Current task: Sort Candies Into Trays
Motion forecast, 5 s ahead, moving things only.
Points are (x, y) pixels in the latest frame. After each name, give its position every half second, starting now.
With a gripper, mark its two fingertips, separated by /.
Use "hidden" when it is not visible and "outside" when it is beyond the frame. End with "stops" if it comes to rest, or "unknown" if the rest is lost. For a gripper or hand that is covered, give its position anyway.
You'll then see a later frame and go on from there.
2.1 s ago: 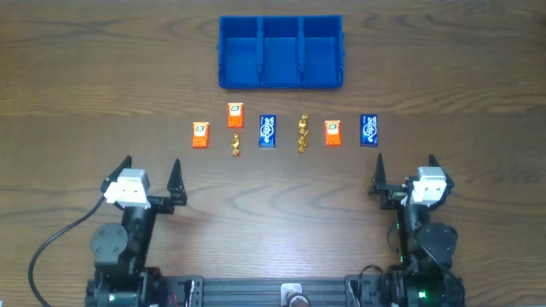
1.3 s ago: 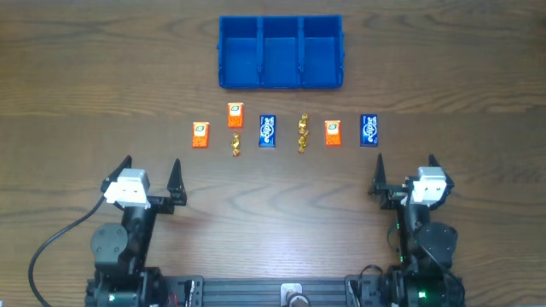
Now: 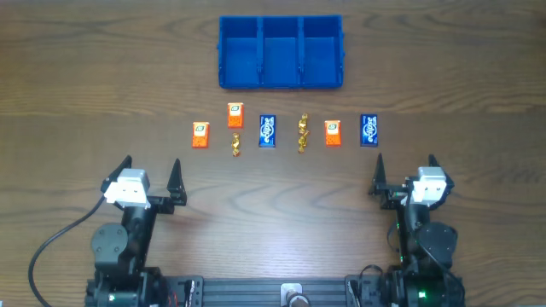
left gripper: (130, 155)/(177, 159) (132, 158)/(179, 159) (150, 151)/(191, 152) (168, 144)/(202, 144) (185, 136)/(214, 136) (192, 136)/(209, 136) (205, 93)/(220, 93) (226, 49)/(242, 49) (233, 50)/(247, 50) (231, 66)/(247, 66) (227, 90)/(248, 90)

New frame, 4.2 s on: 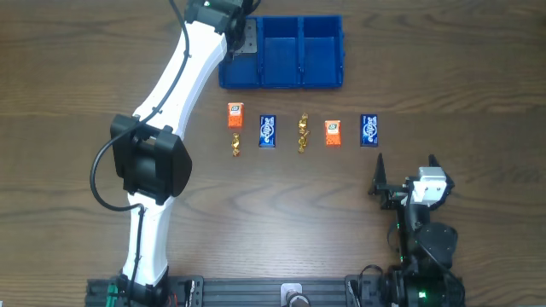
orange Tic Tac box: (235, 115) hidden hidden hidden hidden hidden hidden hidden (237, 71) stops
left gripper: (233, 51)/(247, 51) (229, 75)/(247, 75) (225, 99)/(248, 99) (222, 118)/(249, 118) (224, 118)/(247, 118) (228, 94)/(243, 94) (242, 64)/(260, 64) (276, 79)/(299, 81) (311, 94)/(338, 97) (320, 92)/(346, 96) (312, 80)/(334, 83)

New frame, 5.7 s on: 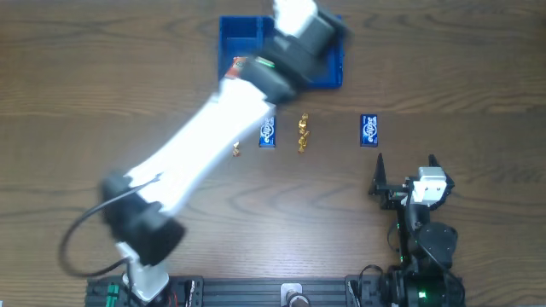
left gripper: (301, 62)/(317, 66) (242, 53)/(258, 54) (185, 73)/(212, 72) (128, 101)/(171, 97) (72, 128)/(129, 123) (92, 138)/(146, 135) (112, 148)/(162, 148) (128, 156)/(176, 158) stops
right gripper: (380, 153)/(431, 154) (380, 153)/(431, 154) (380, 153)/(431, 154) (380, 153)/(431, 154) (380, 153)/(431, 154) (380, 153)/(431, 154) (380, 153)/(431, 154) (378, 148)/(429, 149) (368, 128)/(416, 128) (353, 129)/(390, 129) (361, 129)/(379, 129)

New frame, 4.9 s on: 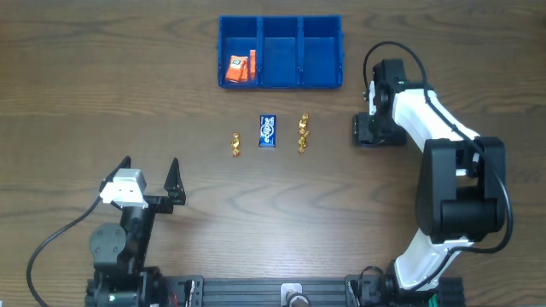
blue Eclipse gum pack: (369, 130) hidden hidden hidden hidden hidden (280, 54) hidden hidden hidden (279, 48)
blue Eclipse gum pack: (267, 131) (267, 131) (267, 131) (267, 131) hidden hidden hidden hidden hidden hidden (288, 67)
right gripper: (360, 131)/(378, 131) (363, 121)/(381, 121) (292, 67)/(310, 67) (273, 57)/(291, 57) (264, 83)/(289, 83) (253, 114)/(286, 114) (249, 122)/(285, 122) (258, 96)/(287, 96) (267, 69)/(288, 69) (246, 57)/(278, 57) (224, 106)/(259, 106)

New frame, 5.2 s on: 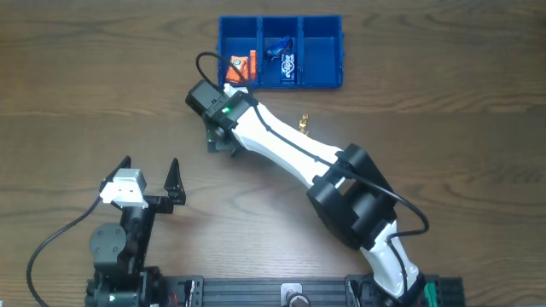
right gripper: (219, 140)/(251, 140) (225, 141)/(246, 141) (230, 143)/(242, 143) (283, 84)/(290, 84) (316, 50)/(325, 50) (309, 54)/(331, 54) (296, 97)/(325, 97) (287, 141)/(314, 141) (292, 142)/(311, 142) (302, 122)/(310, 122) (313, 74)/(322, 74)

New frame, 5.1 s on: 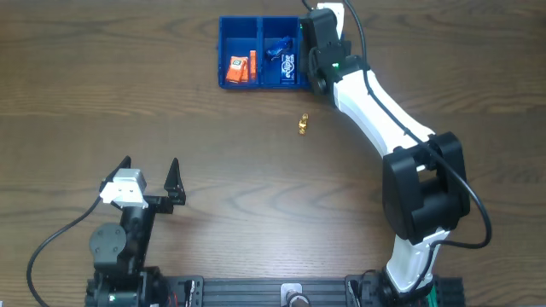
gold-wrapped candy: (303, 124) (303, 124) hidden hidden hidden hidden hidden hidden hidden hidden (322, 56)
right gripper: (316, 65)/(324, 65) (301, 61)/(330, 61) (298, 89)/(322, 89) (296, 117)/(313, 117) (297, 123)/(309, 123) (300, 118)/(307, 118) (305, 94)/(313, 94) (312, 52)/(333, 52) (304, 53)/(348, 53) (339, 98)/(385, 99) (374, 143)/(422, 146)

